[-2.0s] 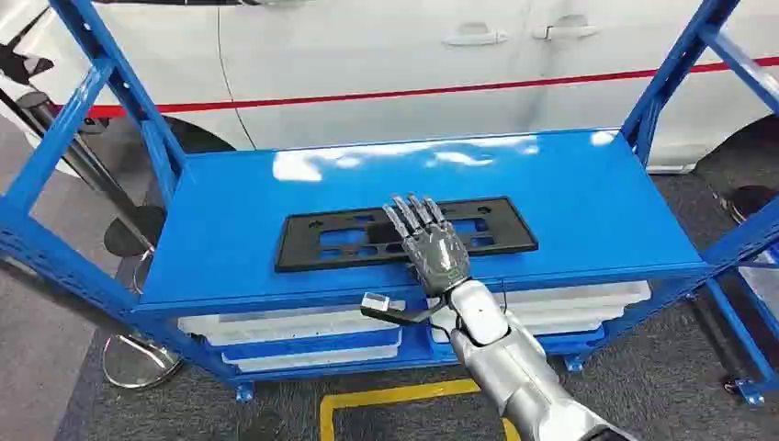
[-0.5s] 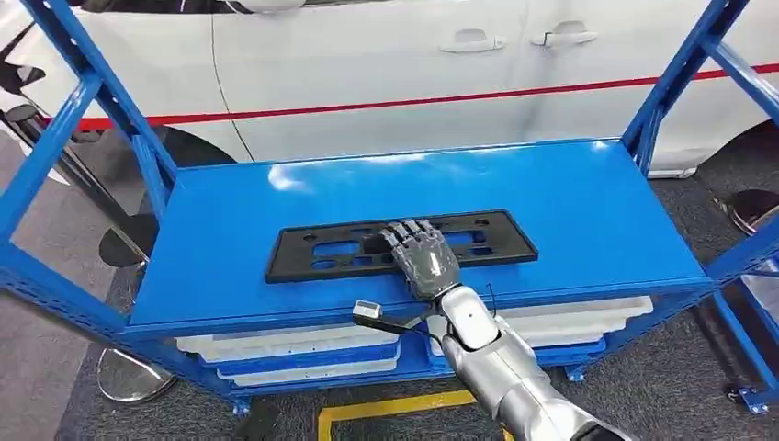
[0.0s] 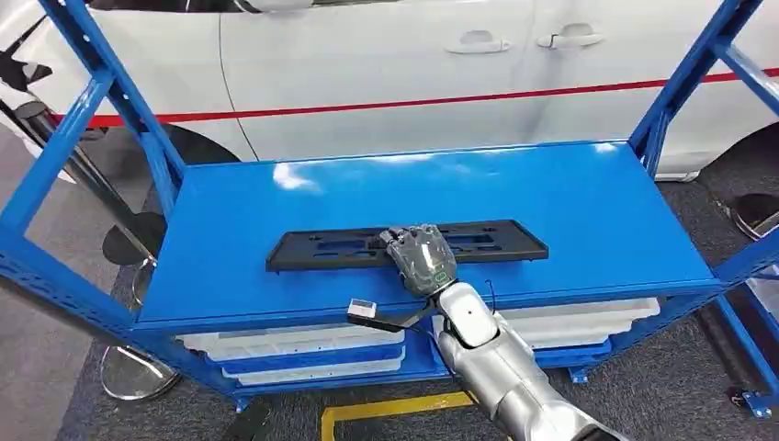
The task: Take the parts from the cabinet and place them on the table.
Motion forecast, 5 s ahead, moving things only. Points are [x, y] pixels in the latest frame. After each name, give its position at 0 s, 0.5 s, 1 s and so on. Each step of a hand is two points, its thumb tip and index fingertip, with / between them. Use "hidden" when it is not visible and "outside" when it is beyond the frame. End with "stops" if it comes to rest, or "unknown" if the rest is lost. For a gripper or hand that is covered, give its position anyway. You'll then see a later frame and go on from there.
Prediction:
black license plate holder: [407, 246] [392, 245] [408, 258] [399, 275] [397, 290] [346, 312] [346, 313] [346, 315] [354, 300] [367, 274] [382, 267]
five-fingered robot hand: [396, 253]/[381, 236] [394, 234]/[377, 210] [435, 236]/[417, 205] [431, 239]/[411, 206] [427, 259]/[409, 231] [375, 285]/[360, 259] [369, 290]/[354, 266] [363, 295]/[348, 272] [373, 281]/[358, 257] [395, 253]/[378, 228] [410, 249]/[394, 222]

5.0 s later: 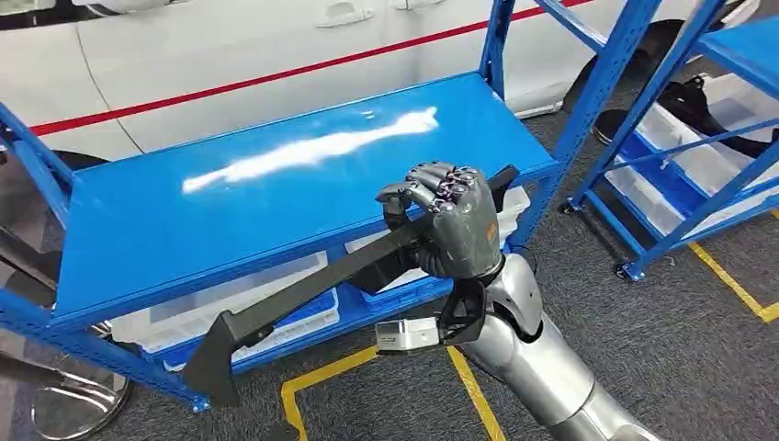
black license plate holder: [382, 267] [389, 259] [397, 275] [390, 306] [381, 313] [376, 295] [360, 293] [332, 299] [315, 301] [313, 300] [308, 300]
five-fingered robot hand: [410, 249]/[394, 222] [415, 246]/[398, 220] [421, 262]/[405, 236] [417, 290]/[403, 266] [409, 298]/[394, 274] [404, 282]/[386, 256] [387, 278]/[367, 251] [358, 283]/[334, 257] [342, 282]/[317, 257] [339, 281]/[314, 256] [335, 281]/[310, 255]

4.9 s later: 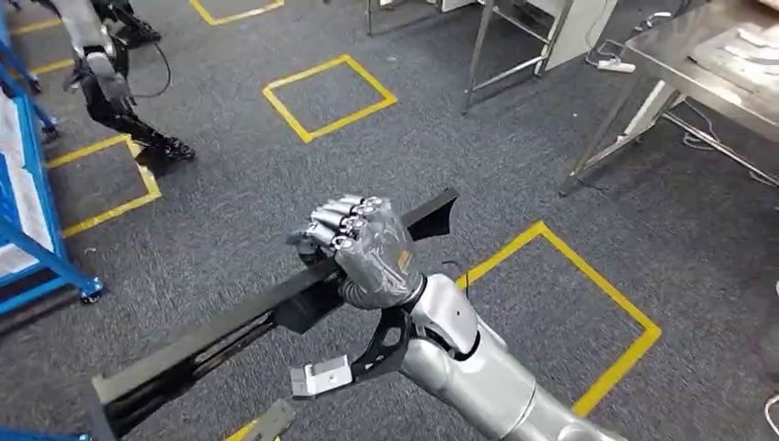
black license plate holder: [308, 301] [308, 298] [303, 298] [303, 300] [302, 302] [300, 304] [297, 308] stops
five-fingered robot hand: [335, 281]/[310, 256] [336, 279]/[310, 252] [332, 279]/[308, 252] [332, 279]/[306, 252] [330, 280]/[304, 253] [327, 282]/[302, 256] [324, 286]/[298, 262] [322, 287]/[296, 264] stops

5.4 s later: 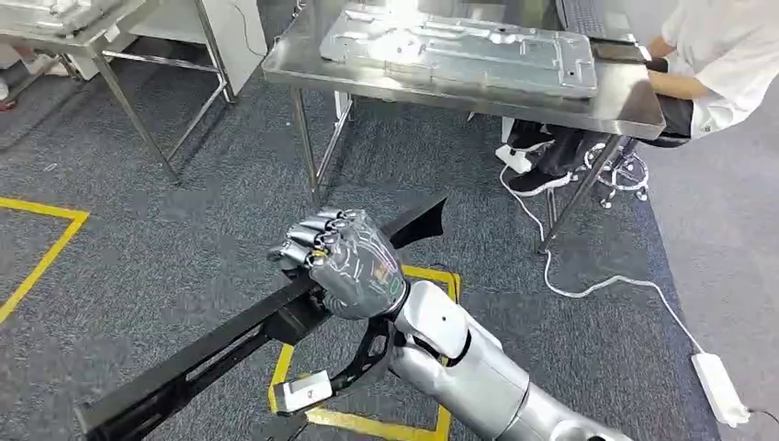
black license plate holder: [292, 313] [289, 314] [287, 315] [285, 316] [284, 313] [282, 312] [280, 313] stops
five-fingered robot hand: [318, 291]/[292, 269] [314, 292]/[289, 271] [311, 293]/[286, 272] [310, 293]/[284, 273] [308, 291]/[282, 269] [307, 290]/[280, 268] [304, 290]/[279, 268] stops

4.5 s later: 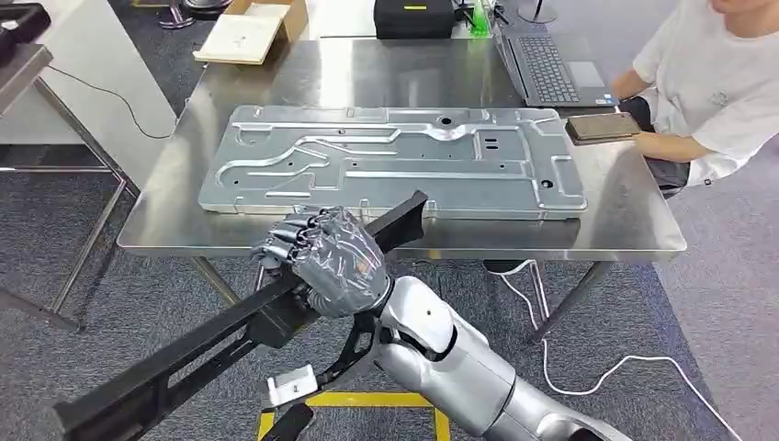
black license plate holder: [276, 316] [276, 317] [275, 317] [276, 317] [274, 315] [273, 314] [301, 270] [360, 190] [414, 151] [391, 177] [366, 200]
five-fingered robot hand: [302, 292]/[275, 270] [302, 294]/[275, 272] [302, 294]/[275, 272] [302, 295]/[275, 273] [300, 293]/[273, 272] [300, 292]/[273, 270] [324, 242]/[302, 220] [379, 158]/[366, 134] [433, 134]/[422, 107] [402, 160]/[391, 133] [372, 183]/[359, 156]

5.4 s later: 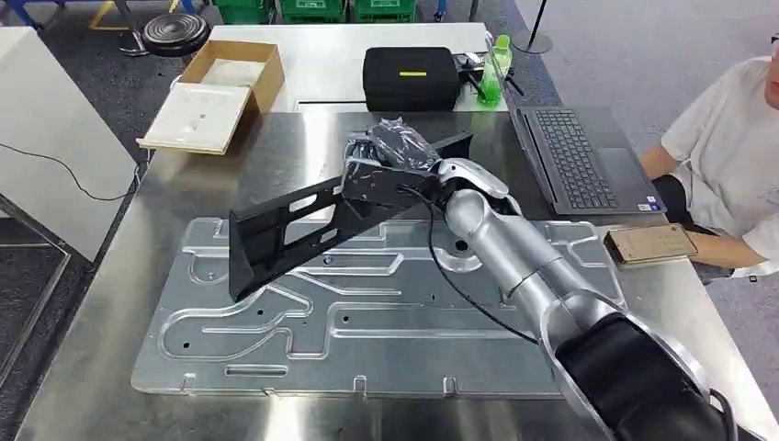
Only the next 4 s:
black license plate holder: [362, 207] [351, 221] [344, 244] [351, 268] [379, 292] [386, 294] [394, 295] stops
five-fingered robot hand: [364, 188]/[349, 163] [361, 198]/[334, 162] [358, 223]/[315, 164] [355, 225]/[323, 152] [358, 177]/[354, 101] [342, 182]/[338, 98] [325, 187]/[323, 95] [319, 197]/[318, 94] [320, 209]/[320, 95]

